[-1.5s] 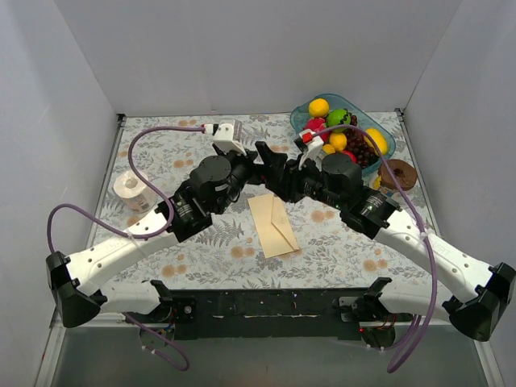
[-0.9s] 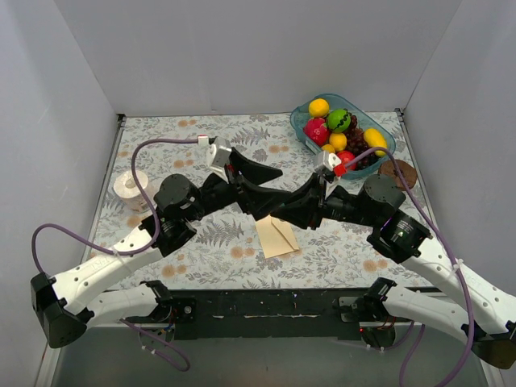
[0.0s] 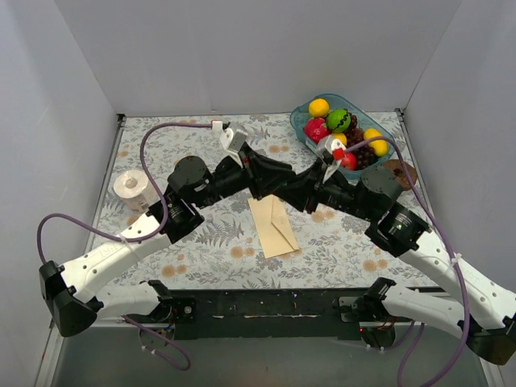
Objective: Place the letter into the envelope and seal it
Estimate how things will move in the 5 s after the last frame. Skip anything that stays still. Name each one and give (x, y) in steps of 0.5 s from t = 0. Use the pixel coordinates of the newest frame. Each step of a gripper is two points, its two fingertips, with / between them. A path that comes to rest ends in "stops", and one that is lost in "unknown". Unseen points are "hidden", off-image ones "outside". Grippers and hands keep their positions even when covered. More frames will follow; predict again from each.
green and white glue stick: hidden hidden (277, 198) (277, 202) (277, 205) (278, 206) (280, 204) hidden hidden (295, 177) (291, 193)
small white glue cap: hidden hidden (276, 190) (276, 195) hidden hidden (280, 192) hidden hidden (296, 170) (291, 185)
robot's left gripper: (293, 169)/(296, 172) (257, 144)/(288, 155) (276, 161)/(284, 177) (286, 173)/(289, 187) (273, 163)/(278, 187) (284, 180)/(284, 197) (286, 187)/(285, 199) (290, 175)/(291, 180) (259, 136)/(292, 144) (256, 144)/(279, 161) (277, 162)/(287, 185)
robot's right gripper: (271, 189)/(273, 185) (267, 178)/(270, 175) (269, 204)/(270, 198) (269, 208)/(270, 202) (267, 214)/(268, 209) (268, 211)/(269, 206) (271, 207)/(273, 202) (272, 195)/(274, 190) (273, 164)/(278, 162) (286, 183)/(289, 179) (283, 198)/(285, 193)

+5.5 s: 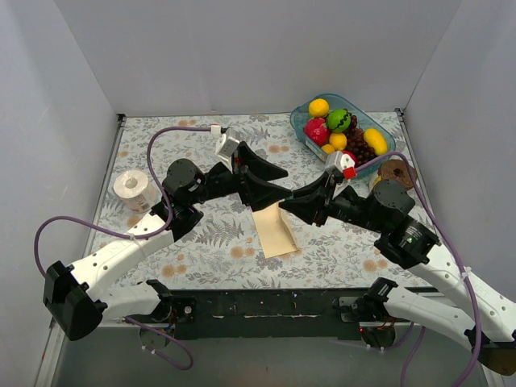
green and white glue stick: (289, 196) (287, 196) (286, 196) hidden hidden (296, 223) hidden (285, 220) (283, 229) stops
robot's left gripper: (288, 173)/(292, 190) (289, 175)/(292, 190) (291, 174)/(293, 177) (256, 142)/(287, 148) (255, 206)/(256, 206) (266, 216)/(267, 216) (263, 231)/(264, 231) (263, 232)/(264, 232) (264, 232)/(265, 232) (271, 213)/(272, 213) (279, 210)/(279, 210)
robot's right gripper: (279, 201)/(281, 196) (277, 203)/(279, 198) (276, 193)/(279, 188) (274, 171)/(279, 170) (301, 210)/(305, 209) (291, 221)/(295, 220) (286, 220)/(290, 219) (282, 222)/(285, 222) (280, 237)/(282, 237) stops

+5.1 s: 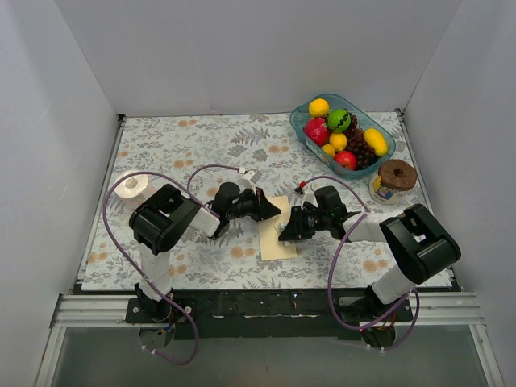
tan envelope: (276, 228) (273, 229) (271, 230) (270, 231) (268, 232) (268, 233) (268, 232) (268, 230) (268, 227) (266, 220) (269, 222)
green and white glue stick: (283, 231) (286, 220) (289, 208) hidden hidden hidden hidden hidden hidden hidden hidden
robot's left gripper: (280, 210)/(281, 211) (284, 216)/(285, 216) (270, 216)/(272, 216) (265, 216)/(266, 216) (262, 218)/(263, 217) (263, 223)/(265, 222) (265, 223)/(266, 223) (270, 227)/(271, 228) (272, 227)/(273, 227) (267, 217)/(268, 217) (273, 224)/(275, 224)
robot's right gripper: (280, 237)/(282, 237) (281, 237)/(283, 237) (285, 212)/(288, 211) (280, 231)/(284, 230) (288, 240)/(292, 239) (288, 242)/(292, 241) (287, 241)/(292, 241) (287, 241)/(292, 241) (287, 241)/(292, 240) (286, 240)/(291, 240) (286, 234)/(290, 234)

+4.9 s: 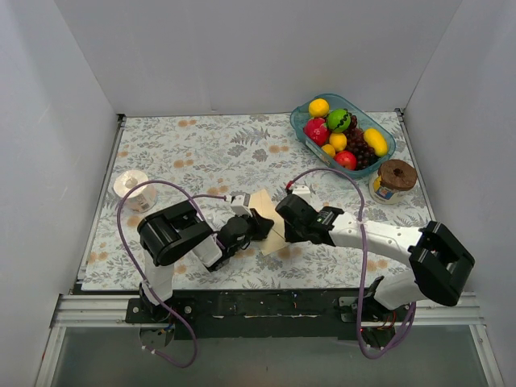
green and white glue stick: hidden hidden hidden hidden hidden hidden hidden hidden hidden (275, 228) (266, 220)
robot's left gripper: (272, 223)/(273, 223) (276, 229)/(277, 229) (276, 229)/(277, 229) (272, 217)/(273, 217) (270, 219)/(271, 219) (274, 227)/(275, 227) (276, 222)/(277, 223) (271, 211)/(272, 211) (266, 180)/(267, 180) (223, 188)/(226, 187) (196, 191)/(199, 189)
robot's right gripper: (287, 235)/(292, 235) (282, 239)/(287, 239) (281, 241)/(286, 241) (280, 241)/(284, 240) (280, 241)/(284, 240) (280, 241)/(284, 240) (280, 241)/(284, 240) (280, 241)/(284, 240) (280, 245)/(284, 244) (279, 243)/(283, 242) (263, 219)/(267, 217)

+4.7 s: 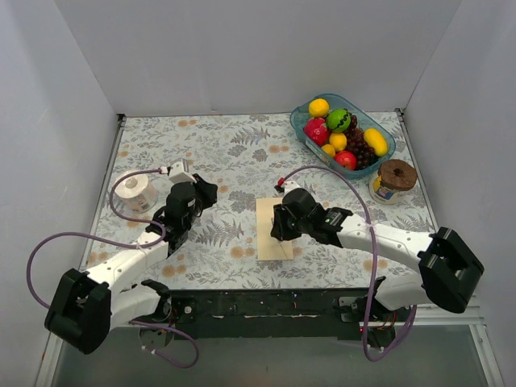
green and white glue stick: (275, 228) (258, 212) (235, 203) (220, 201) (212, 206) (208, 211) (208, 209) (209, 210) (211, 216) stops
robot's left gripper: (212, 186)/(215, 185) (194, 202)/(196, 200) (189, 200)/(191, 199) (188, 192)/(190, 191) (186, 192)/(188, 190) (184, 193)/(186, 191) (184, 192)/(186, 191) (184, 193)/(186, 191) (184, 192)/(187, 191) (187, 196)/(190, 194) (191, 200)/(194, 198)
robot's right gripper: (273, 233)/(276, 232) (253, 215)/(257, 212) (228, 206)/(230, 202) (215, 205)/(217, 201) (207, 208)/(209, 205) (202, 211)/(203, 207) (203, 212)/(204, 208) (203, 209)/(205, 206) (205, 216)/(206, 212) (208, 219)/(209, 216) (210, 217)/(211, 214)

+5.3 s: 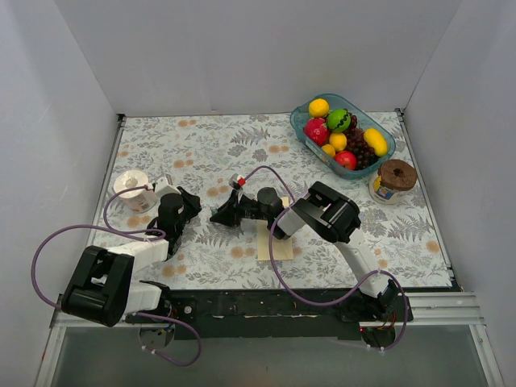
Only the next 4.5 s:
green and white glue stick: (216, 214) (214, 212) (216, 214) (219, 218) (222, 219) (224, 218) (225, 214) (226, 208) (232, 223) (230, 241)
robot's left gripper: (194, 198)/(197, 196) (194, 201)/(197, 199) (201, 207)/(202, 206) (208, 210)/(209, 210) (211, 214)/(212, 213) (214, 220)/(215, 219) (214, 226)/(215, 225) (211, 229)/(212, 229) (210, 231)/(211, 230) (210, 234)/(211, 233)
robot's right gripper: (211, 217)/(212, 214) (209, 214)/(210, 211) (209, 216)/(211, 214) (214, 220)/(215, 218) (218, 218)/(219, 216) (217, 218)/(219, 216) (224, 226)/(225, 224) (221, 213)/(222, 211) (226, 224)/(228, 223) (225, 245)/(227, 245)

